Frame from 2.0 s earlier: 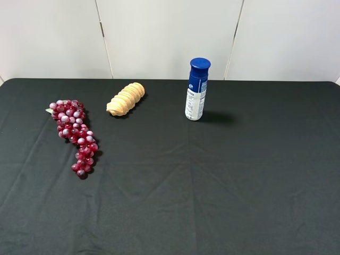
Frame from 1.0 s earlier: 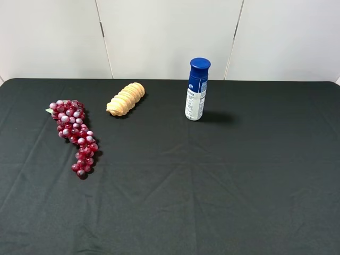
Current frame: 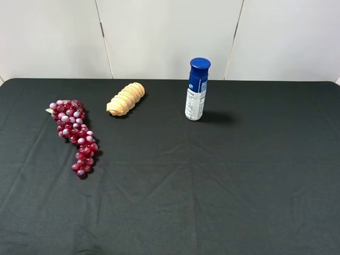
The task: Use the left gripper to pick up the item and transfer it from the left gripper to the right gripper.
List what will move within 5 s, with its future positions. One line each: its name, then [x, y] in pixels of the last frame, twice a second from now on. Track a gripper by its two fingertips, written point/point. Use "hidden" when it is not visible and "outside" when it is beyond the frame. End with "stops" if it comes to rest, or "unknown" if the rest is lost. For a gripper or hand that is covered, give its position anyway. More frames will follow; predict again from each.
bunch of red grapes: [75, 133] [75, 133] [75, 133] [75, 133] [75, 133] [75, 133] [75, 133] [74, 133] [73, 132] [67, 125] [56, 123]
left gripper: outside outside [25, 158]/[78, 156] [42, 157]/[91, 155] [57, 156]/[102, 154] [62, 159]/[102, 157] [67, 156]/[100, 156] [74, 155]/[93, 154] [72, 152]/[88, 153] [58, 130]/[75, 133] [37, 106]/[55, 110]

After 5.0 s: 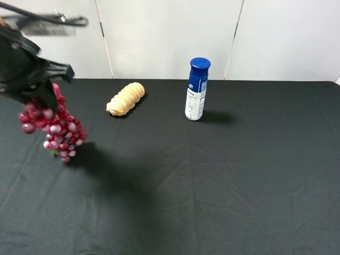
bunch of red grapes: [56, 123] [37, 118] [50, 112] [87, 103] [132, 98] [146, 97] [150, 93] [151, 91] [155, 84] [161, 76] [166, 68]
left gripper: [37, 106]/[55, 110] [17, 95]/[32, 99] [35, 86]/[50, 90] [74, 79]/[86, 84] [123, 76]/[133, 80] [132, 76]/[140, 80] [135, 73]/[143, 77] [137, 70]/[145, 74] [143, 63]/[152, 67] [150, 57]/[159, 60] [158, 44]/[168, 47]
right gripper: outside outside outside outside outside [316, 128]/[339, 98] [257, 124]/[290, 92] [199, 113]/[230, 75] [165, 91]/[192, 64] [151, 86]/[177, 62] [156, 81]/[176, 64]

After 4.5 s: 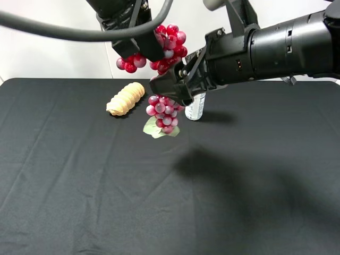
bunch of red grapes: [161, 76] [166, 67] [172, 59] [174, 57] [173, 61] [170, 66] [171, 68] [171, 68] [171, 68] [170, 70] [170, 73]
left gripper: [150, 56]/[159, 60] [159, 43]/[168, 47] [167, 31]/[177, 33] [170, 28]/[186, 32] [166, 26]/[186, 32] [138, 10]/[154, 14] [79, 17]/[96, 21] [35, 57]/[56, 63] outside outside outside
right gripper: [151, 86]/[177, 62] [156, 81]/[176, 64] [161, 77]/[175, 66] [163, 76]/[174, 67] [163, 77]/[175, 69] [163, 78]/[175, 69] [163, 77]/[175, 69] [163, 76]/[174, 69] [163, 76]/[174, 69] [163, 79]/[174, 71] [163, 82]/[174, 73]

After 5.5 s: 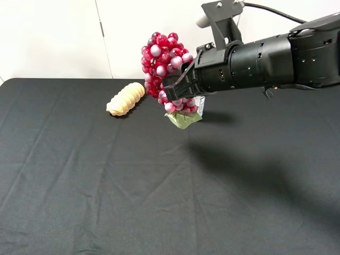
bunch of red grapes: [170, 76] [186, 70] [197, 59] [219, 64] [241, 97] [233, 125] [233, 132] [234, 138] stops
right gripper: [163, 84]/[173, 75] [172, 80]/[182, 72] [180, 65]/[191, 59] [202, 67]/[212, 62] [220, 104]/[230, 97] [212, 131]/[221, 124] [212, 136]/[221, 128] [212, 141]/[221, 132] [211, 144]/[219, 131] [209, 135]/[215, 122] [213, 114]/[220, 101]

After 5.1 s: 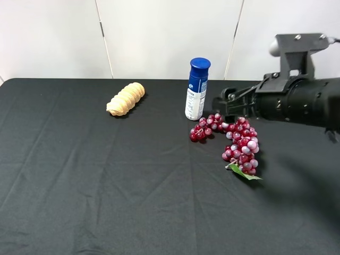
right gripper: [214, 108]/[222, 96] [221, 99]/[228, 87] [225, 92]/[232, 81] [219, 94]/[230, 82] [212, 96]/[227, 82] [220, 98]/[245, 80] [257, 119]/[294, 91] [305, 150]/[339, 119] outside outside outside

